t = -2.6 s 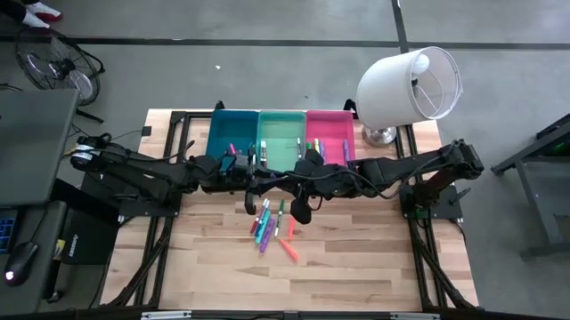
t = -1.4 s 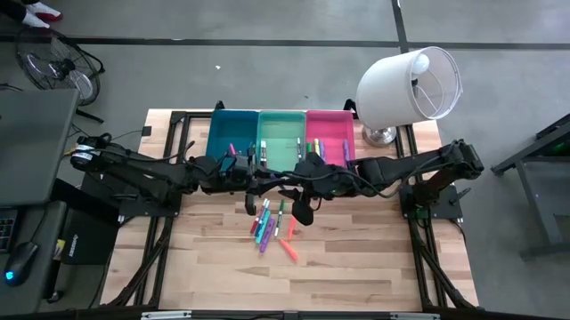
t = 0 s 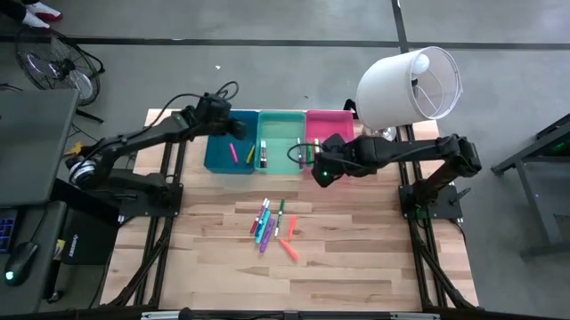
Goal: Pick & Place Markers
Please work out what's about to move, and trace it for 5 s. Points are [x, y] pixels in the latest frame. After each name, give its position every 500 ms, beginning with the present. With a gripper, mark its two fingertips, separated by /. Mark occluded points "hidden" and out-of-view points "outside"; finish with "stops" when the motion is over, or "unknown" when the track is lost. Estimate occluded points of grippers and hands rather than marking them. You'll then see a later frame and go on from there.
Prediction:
robot's left gripper: [241, 124]/[242, 124] [238, 138]/[239, 138] [237, 141]/[241, 141] [239, 139]/[243, 139] [241, 142]/[245, 142] [247, 167]/[252, 169] [256, 175]/[259, 180] [244, 186]/[245, 193] [233, 195]/[233, 203] [230, 201]/[229, 208] [230, 201]/[229, 208]
robot's right gripper: [329, 161]/[340, 153] [333, 148]/[343, 141] [334, 150]/[343, 141] [339, 148]/[348, 138] [343, 148]/[351, 137] [336, 154]/[343, 142] [316, 174]/[324, 164] [295, 204]/[306, 200] [287, 220]/[299, 218] [287, 227]/[298, 227] [289, 229]/[301, 228]

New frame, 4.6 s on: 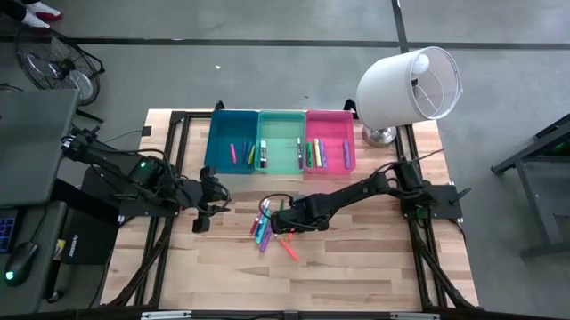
orange marker: [291, 228] [291, 228] hidden hidden hidden hidden hidden hidden [294, 184] [300, 169] [295, 167]
robot's left gripper: [230, 201]/[229, 208] [230, 201]/[229, 208] [229, 200]/[228, 208] [227, 201]/[227, 208] [228, 200]/[228, 207] [228, 199]/[228, 206] [229, 199]/[229, 206] [239, 195]/[239, 203] [270, 178]/[270, 186] [295, 163]/[295, 170] [296, 161]/[296, 168]
robot's right gripper: [287, 228]/[298, 227] [291, 228]/[302, 227] [305, 231]/[314, 228] [305, 226]/[310, 219] [298, 226]/[301, 217] [299, 233]/[302, 226] [302, 232]/[302, 231] [296, 218]/[297, 217] [294, 183]/[294, 182] [298, 170]/[299, 169] [293, 169]/[294, 167]

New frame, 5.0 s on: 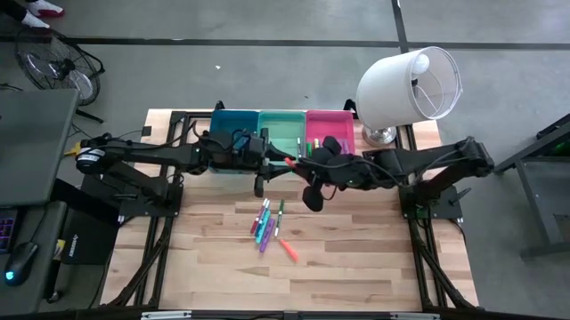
orange marker: [295, 167] [292, 167] [290, 166] [289, 166] [289, 166] [287, 162] [273, 143] hidden [243, 153] [240, 155] [237, 156]
robot's left gripper: [296, 161]/[296, 168] [296, 162]/[295, 169] [295, 165]/[295, 167] [295, 165]/[295, 167] [295, 164]/[295, 166] [295, 161]/[295, 163] [281, 136]/[282, 137] [256, 130]/[257, 131] [249, 142]/[250, 142] [243, 147]/[244, 148] [238, 146]/[244, 148]
robot's right gripper: [293, 169]/[294, 167] [289, 168]/[290, 166] [289, 167]/[290, 165] [289, 167]/[290, 166] [288, 168]/[290, 164] [295, 172]/[300, 163] [323, 168]/[332, 159] [329, 174]/[338, 166] [324, 183]/[333, 175] [332, 182]/[341, 174] [339, 182]/[348, 173]

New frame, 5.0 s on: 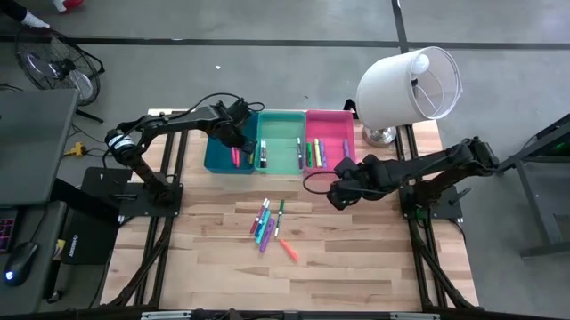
robot's left gripper: [238, 146]/[244, 148] [241, 144]/[246, 147] [238, 129]/[243, 132] [238, 149]/[242, 153] [234, 182]/[236, 188] [223, 194]/[224, 201] [215, 192]/[215, 198] [206, 180]/[205, 187] [205, 188]/[202, 194] [196, 190]/[193, 197] [195, 192]/[191, 198]
robot's right gripper: [339, 182]/[348, 173] [342, 183]/[351, 175] [342, 184]/[349, 178] [338, 184]/[345, 178] [326, 188]/[332, 182] [313, 218]/[318, 211] [295, 227]/[302, 219] [278, 231]/[284, 221] [269, 228]/[277, 218] [247, 227]/[255, 218] [245, 236]/[251, 229]

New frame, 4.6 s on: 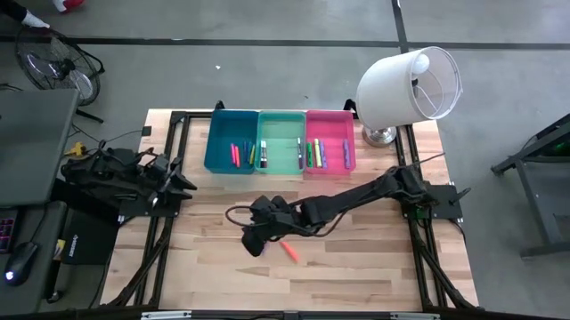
robot's right gripper: [243, 229]/[251, 220] [251, 239]/[257, 232] [277, 244]/[283, 238] [279, 245]/[286, 238] [282, 255]/[292, 245] [283, 251]/[293, 240] [286, 253]/[296, 242] [290, 251]/[300, 240] [300, 243]/[308, 231] [298, 244]/[305, 231] [295, 248]/[300, 234]

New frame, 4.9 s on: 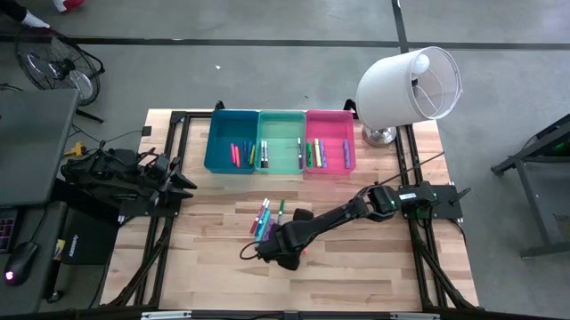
orange marker: [295, 248] [295, 248] [295, 248] hidden hidden hidden [297, 247] [294, 243] [291, 238] [287, 228] hidden
robot's left gripper: [196, 189]/[193, 196] [196, 189]/[193, 196] [196, 191]/[193, 197] [196, 191]/[193, 197] [197, 186]/[194, 191] [197, 183]/[195, 189] [197, 184]/[194, 189] [197, 184]/[194, 189] [197, 183]/[195, 189] [200, 187]/[197, 192] [223, 191]/[221, 197]
robot's right gripper: [295, 247]/[299, 233] [293, 251]/[300, 239] [291, 255]/[299, 242] [292, 251]/[298, 243] [297, 248]/[299, 241] [297, 249]/[299, 242] [297, 246]/[298, 243] [296, 246]/[296, 245] [292, 233]/[293, 232] [286, 220]/[287, 219] [267, 190]/[268, 189]

